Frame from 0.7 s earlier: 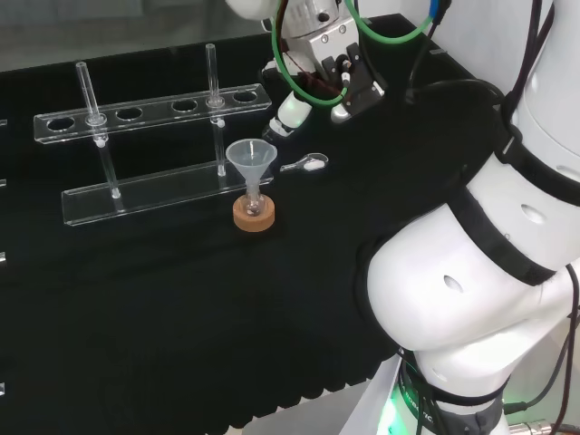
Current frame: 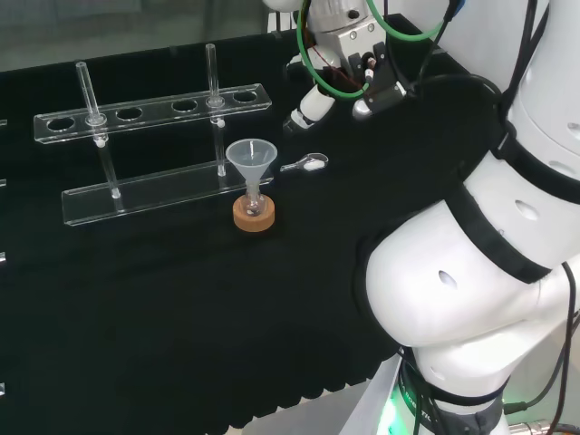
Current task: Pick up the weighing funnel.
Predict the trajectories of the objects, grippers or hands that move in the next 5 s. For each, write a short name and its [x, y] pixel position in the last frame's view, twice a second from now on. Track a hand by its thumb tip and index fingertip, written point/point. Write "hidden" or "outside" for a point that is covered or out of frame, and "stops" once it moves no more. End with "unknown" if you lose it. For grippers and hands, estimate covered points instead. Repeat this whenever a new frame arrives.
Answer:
five-fingered robot hand: [288, 129]/[287, 74] [297, 133]/[296, 81] [306, 136]/[305, 88] [309, 145]/[308, 100] [307, 160]/[306, 119] [306, 168]/[307, 131] [307, 171]/[309, 138] [308, 173]/[310, 144] [310, 175]/[311, 150] [309, 176]/[310, 153] [308, 177]/[310, 156]

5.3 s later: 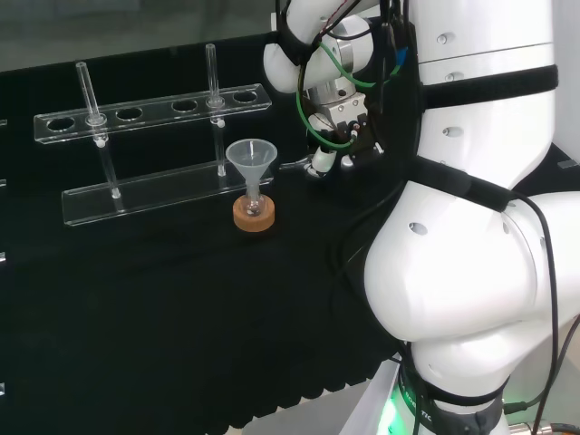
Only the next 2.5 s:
glass weighing funnel with white powder: [305, 162] [305, 162] [307, 160] [310, 158] [318, 147] [329, 131]
five-fingered robot hand: [309, 177]/[311, 157] [310, 177]/[312, 157] [312, 175]/[314, 155] [314, 172]/[316, 152] [322, 161]/[324, 141] [334, 146]/[336, 124]

